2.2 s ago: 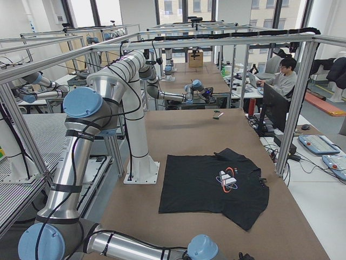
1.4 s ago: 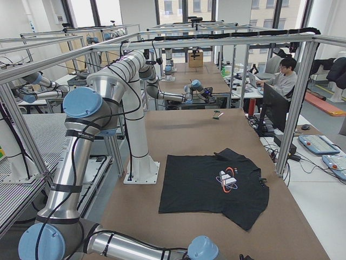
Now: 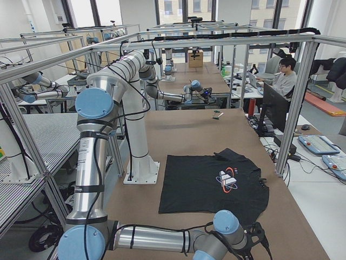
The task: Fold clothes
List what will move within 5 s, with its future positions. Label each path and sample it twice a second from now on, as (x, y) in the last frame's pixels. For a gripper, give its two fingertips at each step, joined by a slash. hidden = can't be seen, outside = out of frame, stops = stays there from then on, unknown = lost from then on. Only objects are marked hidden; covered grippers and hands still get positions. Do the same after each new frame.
left gripper: outside outside outside (246, 232)/(249, 231) (241, 214)/(244, 213) (236, 197)/(239, 196) (236, 194)/(238, 193) (237, 196)/(240, 194) (239, 197)/(241, 196) (238, 198)/(240, 197) (236, 198)/(239, 197)
right gripper: (207, 104)/(209, 103) (206, 104)/(208, 103) (206, 105)/(208, 104) (205, 105)/(208, 104) (205, 105)/(207, 104) (205, 106)/(207, 104) (209, 110)/(212, 109) (216, 116)/(218, 115) (222, 122)/(224, 121) (224, 130)/(226, 129) (226, 139)/(228, 138)

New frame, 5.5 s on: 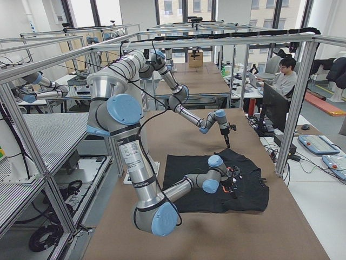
left gripper: (235, 199)/(237, 198) (235, 199)/(237, 198) (235, 199)/(237, 198) (235, 199)/(237, 198) (234, 200)/(237, 199) (234, 201)/(237, 200) (234, 202)/(236, 200) (232, 201)/(235, 200) (228, 199)/(231, 196) (208, 198)/(210, 195) (181, 204)/(183, 200)
right gripper: (228, 148)/(230, 147) (228, 149)/(229, 148) (227, 149)/(229, 149) (227, 150)/(229, 149) (228, 150)/(230, 150) (229, 152)/(231, 151) (228, 155)/(230, 154) (225, 157)/(227, 155) (218, 153)/(220, 152) (205, 150)/(208, 149) (196, 149)/(198, 148)

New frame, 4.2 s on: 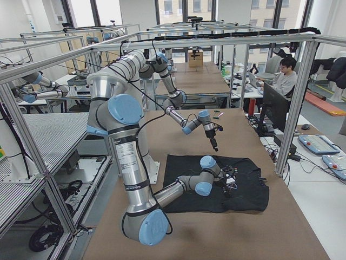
left gripper: (227, 198)/(230, 195) (196, 198)/(198, 195) (171, 207)/(173, 204) (156, 213)/(158, 210) (157, 212)/(159, 210) (159, 209)/(160, 208) (159, 207)/(161, 206) (159, 207)/(161, 206) (159, 207)/(161, 206) (159, 208)/(161, 207) (160, 203)/(162, 202)
right gripper: (216, 152)/(218, 151) (200, 149)/(202, 148) (193, 148)/(195, 147) (188, 148)/(190, 146) (187, 147)/(189, 146) (178, 149)/(180, 148) (167, 152)/(169, 151) (165, 155)/(167, 154) (166, 157)/(168, 155) (167, 156)/(169, 155) (167, 151)/(169, 150)

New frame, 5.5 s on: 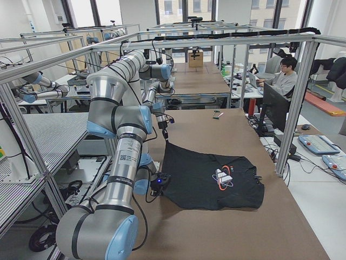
black printed T-shirt: (211, 180) (217, 181) (224, 182) (230, 183) (232, 183) (235, 183) stops
left gripper: (161, 196)/(163, 194) (183, 193)/(185, 192) (206, 191)/(208, 190) (227, 190)/(229, 189) (239, 195)/(242, 195) (252, 201)/(254, 200) (247, 204)/(249, 203) (235, 206)/(238, 204) (223, 208)/(226, 205) (218, 210)/(220, 207) (215, 211)/(218, 209)
right gripper: (167, 142)/(168, 142) (182, 140)/(184, 140) (198, 138)/(200, 138) (213, 137)/(215, 136) (222, 141)/(224, 140) (232, 145)/(233, 144) (235, 146)/(237, 146) (235, 146)/(239, 147) (236, 146)/(240, 148) stops

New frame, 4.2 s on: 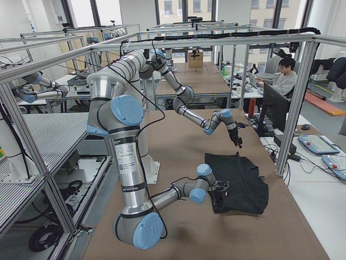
black printed T-shirt: (236, 184) (236, 184) (236, 184) (232, 185) (221, 186) (211, 186) (201, 187) (197, 187) (197, 187) (200, 185) (208, 181)
left gripper: (219, 209)/(222, 206) (217, 210)/(219, 208) (214, 212)/(217, 210) (206, 209)/(209, 208) (193, 200)/(195, 199) (185, 191)/(187, 189) (178, 181)/(180, 179) (175, 176)/(177, 174) (176, 175)/(179, 173) (177, 172)/(179, 171) (177, 167)/(179, 166)
right gripper: (236, 146)/(241, 148) (236, 147)/(241, 149) (236, 148)/(241, 150) (236, 150)/(241, 151) (232, 150)/(237, 152) (224, 150)/(228, 151) (215, 150)/(219, 151) (210, 151)/(214, 152) (209, 153)/(211, 153) (213, 154)/(215, 154) (227, 153)/(229, 152)

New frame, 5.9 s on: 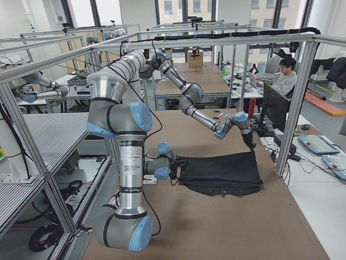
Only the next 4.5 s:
black printed T-shirt: (222, 174) (221, 175) (221, 175) (221, 175) (221, 175) (220, 176) (214, 179) (211, 181) stops
left gripper: (177, 159)/(178, 158) (181, 168)/(184, 167) (185, 175)/(189, 174) (189, 177)/(192, 176) (190, 177)/(192, 176) (188, 179)/(190, 178) (181, 184)/(183, 183) (182, 187)/(184, 186) (190, 187)/(192, 186) (199, 191)/(201, 190)
right gripper: (252, 151)/(254, 150) (246, 149)/(252, 151) (243, 147)/(250, 151) stops

